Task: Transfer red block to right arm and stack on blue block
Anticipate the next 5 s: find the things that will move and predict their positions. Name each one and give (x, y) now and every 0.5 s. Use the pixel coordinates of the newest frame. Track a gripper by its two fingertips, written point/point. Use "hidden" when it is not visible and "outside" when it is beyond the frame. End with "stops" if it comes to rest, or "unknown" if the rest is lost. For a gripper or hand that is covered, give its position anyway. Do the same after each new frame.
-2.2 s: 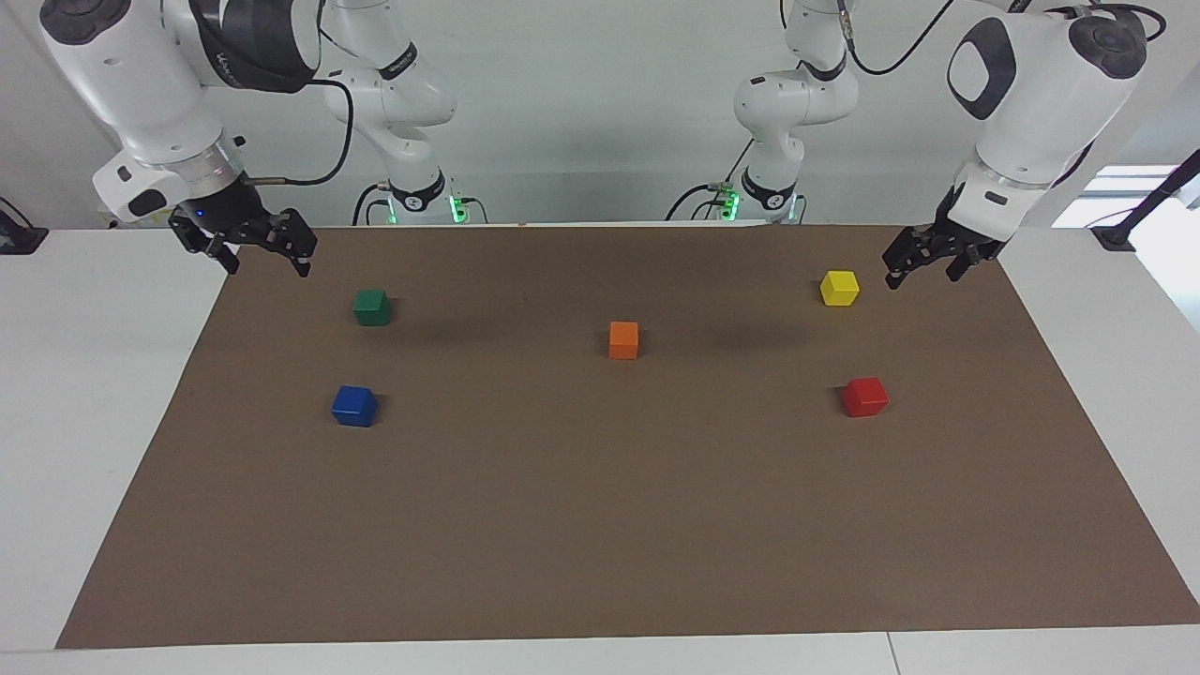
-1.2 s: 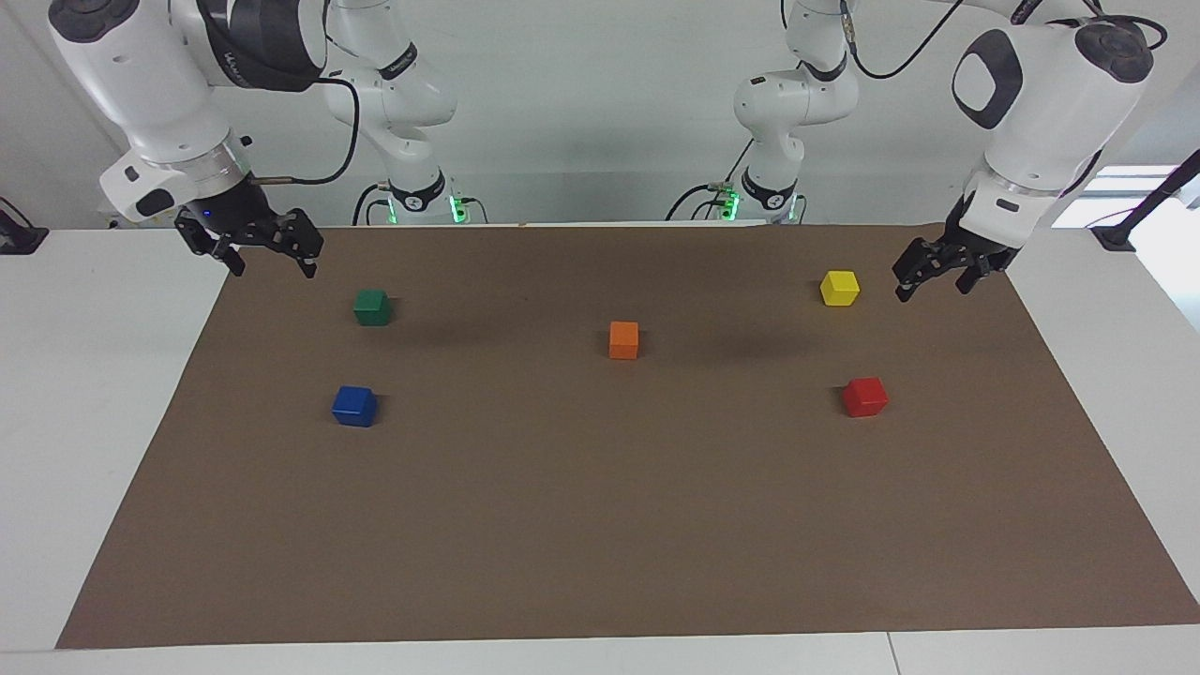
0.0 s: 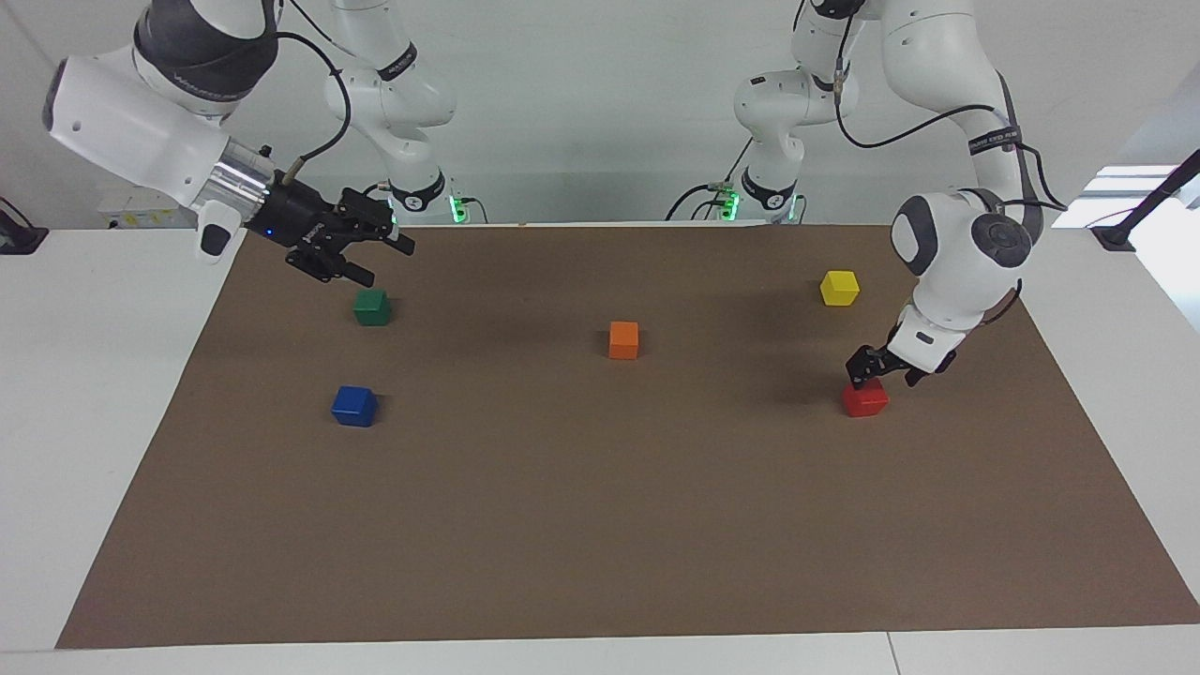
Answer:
red block: (864, 396) (864, 396) (864, 396) (858, 370) (819, 320) (768, 277) (697, 241) (636, 241) (607, 244) (591, 250) (592, 253)
robot's left gripper: (856, 388)/(906, 384) (843, 401)/(891, 397) (851, 402)/(879, 400) (857, 382)/(878, 373) (811, 332)/(816, 310) (783, 292)/(777, 264) (700, 260)/(692, 232) (630, 256)/(622, 230) (604, 257)/(592, 232) (594, 267)/(583, 242) (595, 270)/(584, 244)
robot's right gripper: (376, 280)/(412, 250) (427, 281)/(435, 240) (468, 277)/(452, 231) (492, 276)/(454, 238) (531, 266)/(494, 231) (556, 272)/(521, 238) (589, 279)/(560, 245) (601, 275)/(571, 241) (609, 278)/(580, 243) (622, 280)/(595, 246) (623, 281)/(596, 246)

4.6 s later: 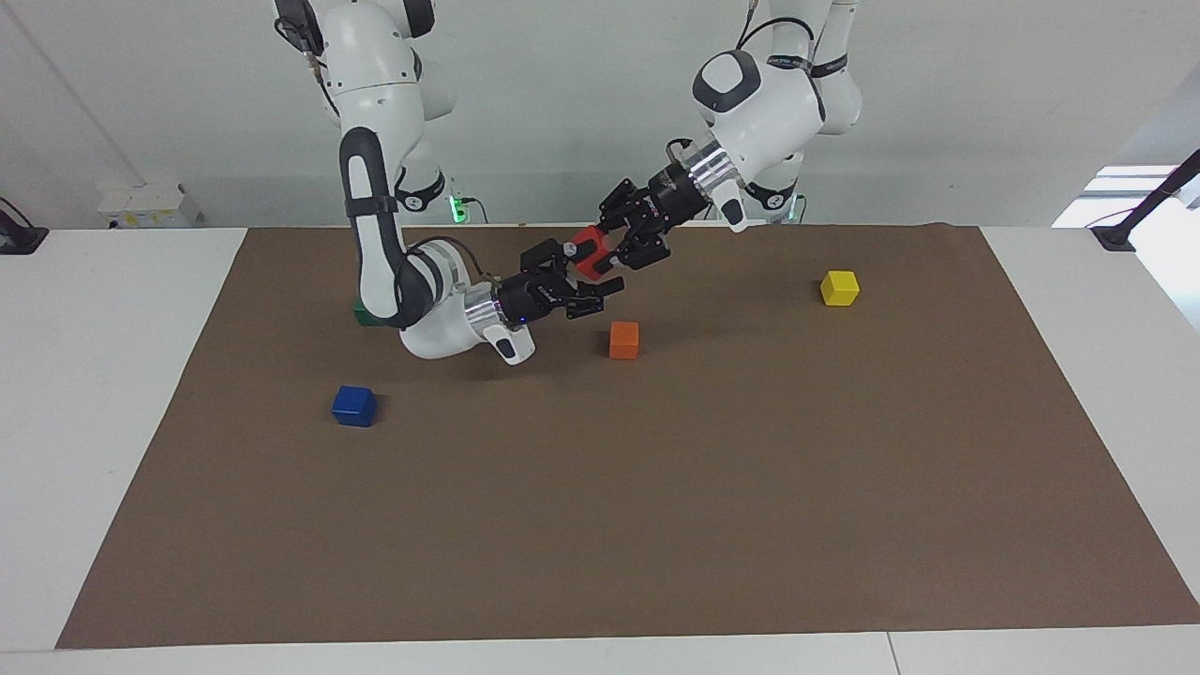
red block: (591, 251) (592, 253) (596, 255) (598, 257) (595, 267) (586, 284) (533, 301) (449, 321) (352, 352) (313, 370) (324, 391)
robot's left gripper: (594, 269)/(583, 244) (596, 270)/(584, 245) (601, 275)/(589, 249) (602, 275)/(590, 249) (611, 278)/(593, 243) (672, 298)/(643, 251) (789, 317)/(757, 273) (798, 324)/(794, 287) (839, 328)/(873, 307) (876, 310)/(927, 300) (888, 301)/(942, 292)
robot's right gripper: (623, 280)/(595, 246) (623, 282)/(597, 247) (621, 276)/(605, 254) (622, 277)/(606, 255) (618, 291)/(605, 268) (609, 309)/(601, 287) (547, 325)/(552, 305) (441, 349)/(461, 338) (331, 372)/(366, 370) (295, 387)/(333, 388) (309, 408)/(345, 410)

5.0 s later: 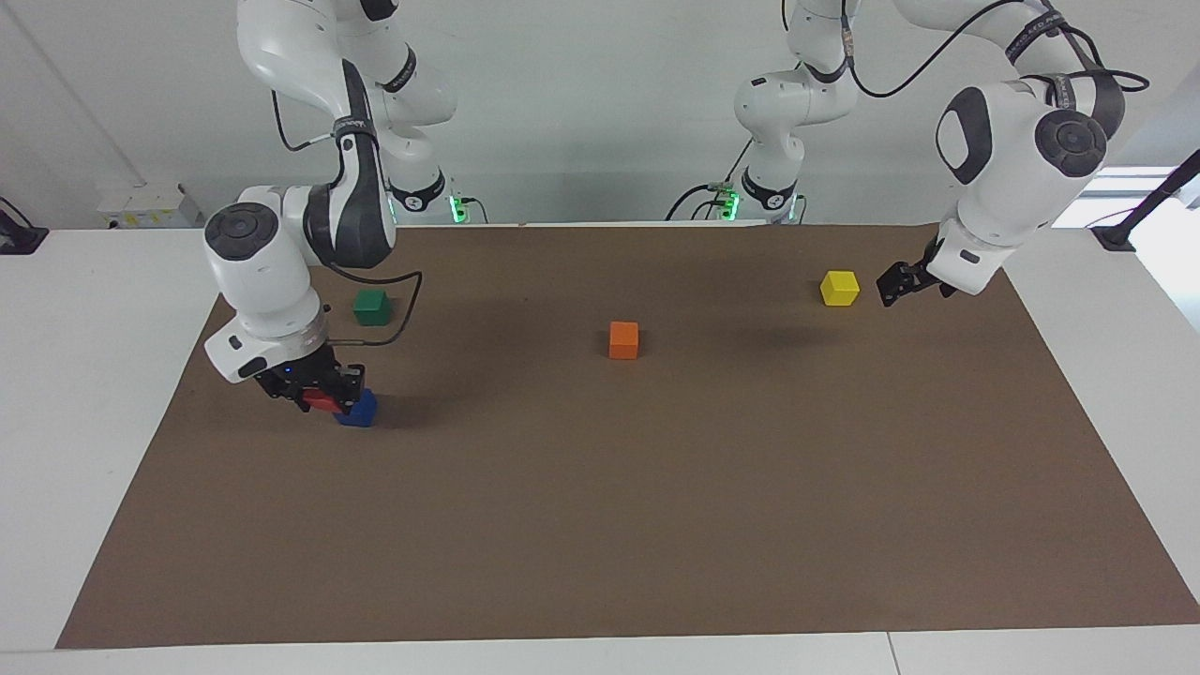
robot's left gripper: (887, 301)/(942, 291) (869, 296)/(925, 289) (890, 287)/(950, 285) (895, 294)/(957, 294) (898, 293)/(960, 293) (891, 292)/(953, 293) (887, 290)/(948, 293) (891, 288)/(952, 290) (895, 279)/(957, 280) stops
robot's right gripper: (309, 408)/(346, 410) (331, 415)/(364, 417) (329, 410)/(361, 412) (319, 409)/(351, 412) (322, 410)/(354, 412) (324, 410)/(356, 412) (324, 411)/(356, 413) (323, 411)/(355, 414) (312, 407)/(365, 412) (305, 395)/(361, 402) (281, 350)/(341, 356)

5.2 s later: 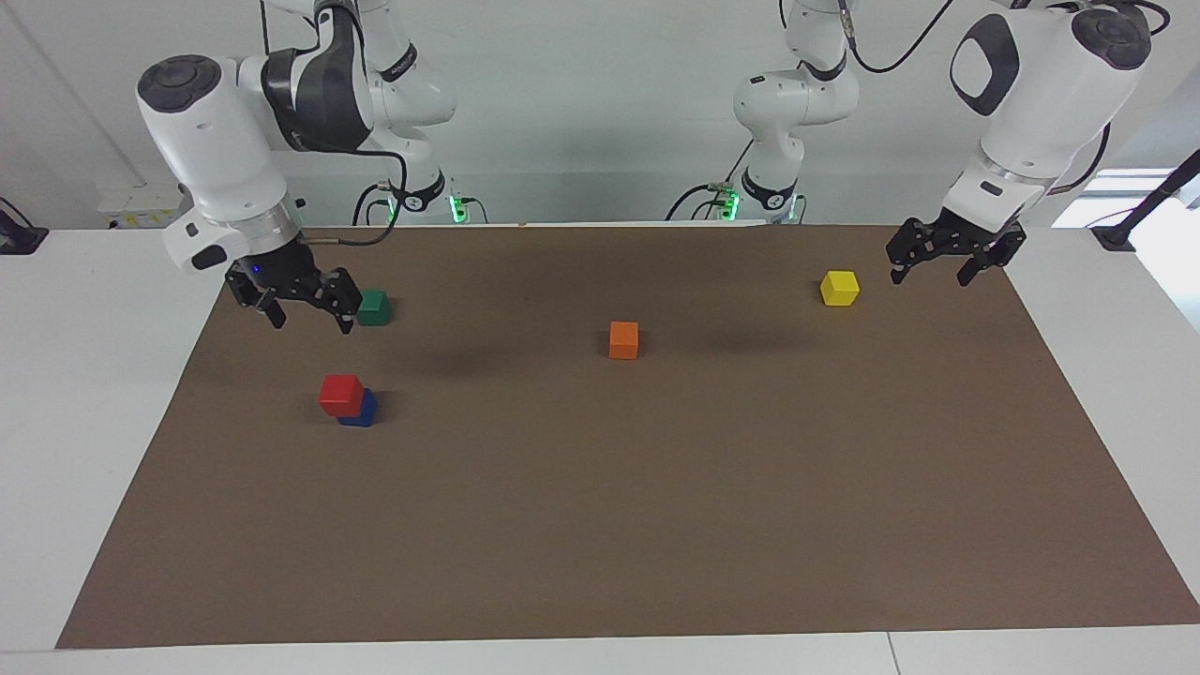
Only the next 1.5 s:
robot's right gripper: (282, 320)/(345, 325) (269, 269)/(334, 272) (258, 270)/(323, 273) (257, 270)/(322, 272)

